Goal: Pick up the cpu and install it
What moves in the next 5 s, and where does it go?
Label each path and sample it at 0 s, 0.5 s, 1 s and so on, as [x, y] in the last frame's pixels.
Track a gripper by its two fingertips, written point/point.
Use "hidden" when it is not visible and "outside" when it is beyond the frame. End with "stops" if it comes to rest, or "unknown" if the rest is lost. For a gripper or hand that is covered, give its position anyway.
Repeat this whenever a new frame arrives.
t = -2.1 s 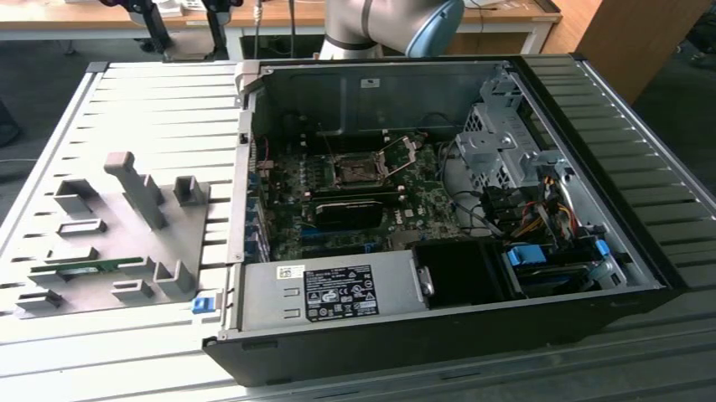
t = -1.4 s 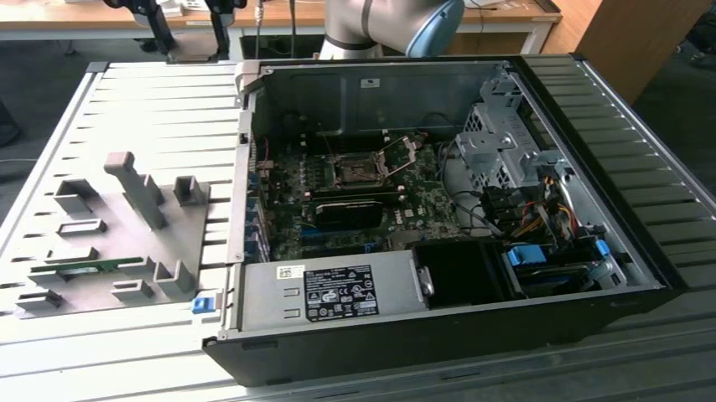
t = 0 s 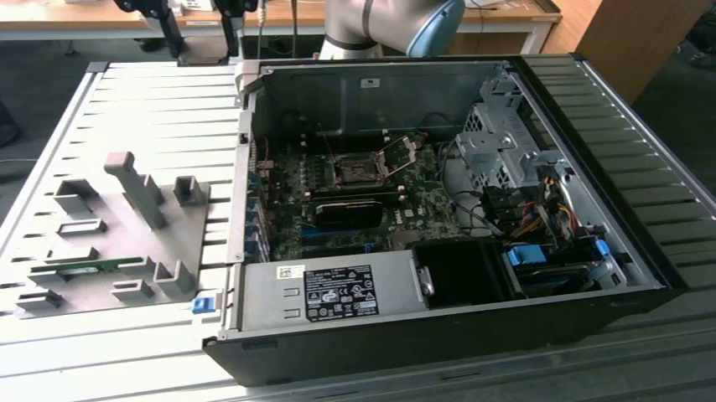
square silver CPU: [204, 51] [206, 52] [209, 53] [212, 53] [217, 54] [222, 55] [228, 56] [233, 57] [237, 59] [240, 60] [243, 61]
gripper: [228, 69]/[179, 72] [230, 70]/[182, 73] [233, 71]/[185, 74] [235, 72]/[187, 74] [239, 71]/[192, 74] [246, 71]/[199, 74] [252, 72]/[205, 75] [256, 73]/[210, 76] [259, 75]/[214, 77] [262, 76]/[217, 78] [265, 76]/[220, 79]

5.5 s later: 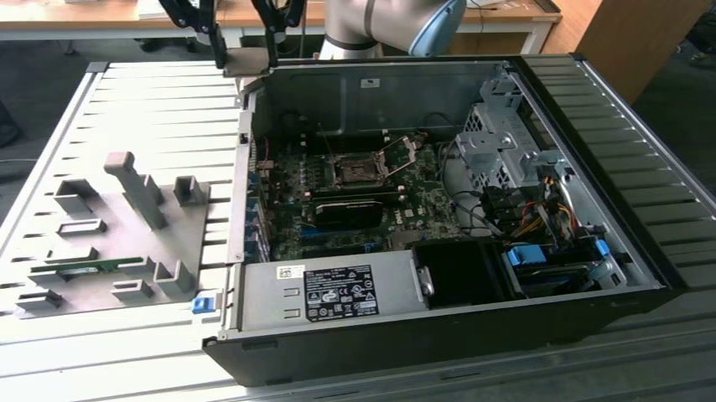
square silver CPU: [246, 63] [253, 64] [262, 65] [277, 66] [293, 67] [309, 67] [324, 67] [338, 68] [346, 68] stops
gripper: [268, 77]/[223, 80] [273, 79]/[229, 81] [282, 80]/[238, 82] [295, 80]/[252, 83] [311, 80]/[269, 83] [327, 79]/[285, 82] [341, 78]/[300, 81] [357, 78]/[317, 80] [365, 78]/[325, 81] stops

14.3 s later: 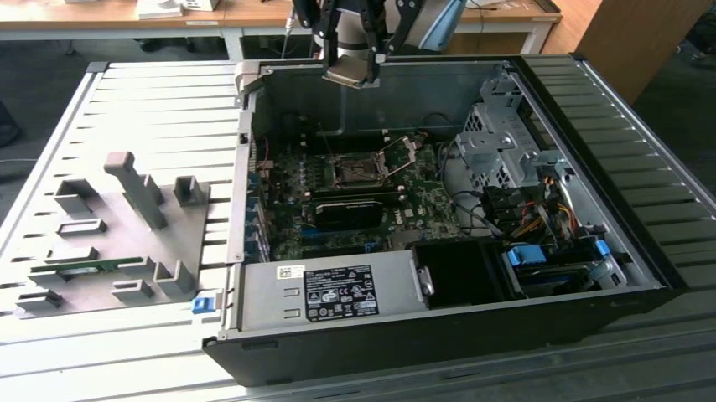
gripper: [369, 88]/[333, 77] [369, 88]/[333, 77] [369, 90]/[334, 77] [368, 92]/[335, 78] [367, 94]/[337, 78] [366, 96]/[338, 78] [365, 97]/[339, 79] stops

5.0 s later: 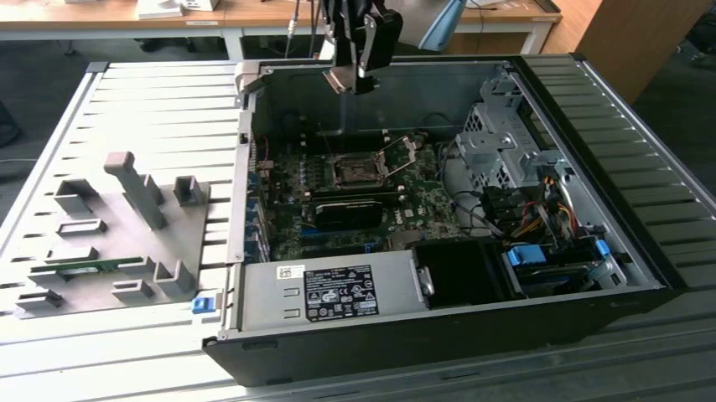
gripper: [361, 101]/[344, 79] [360, 102]/[345, 79] [359, 103]/[347, 79] [358, 103]/[347, 80] [357, 104]/[349, 80] [356, 104]/[350, 80] [355, 105]/[350, 81] [356, 109]/[350, 85] [357, 112]/[351, 88] stops

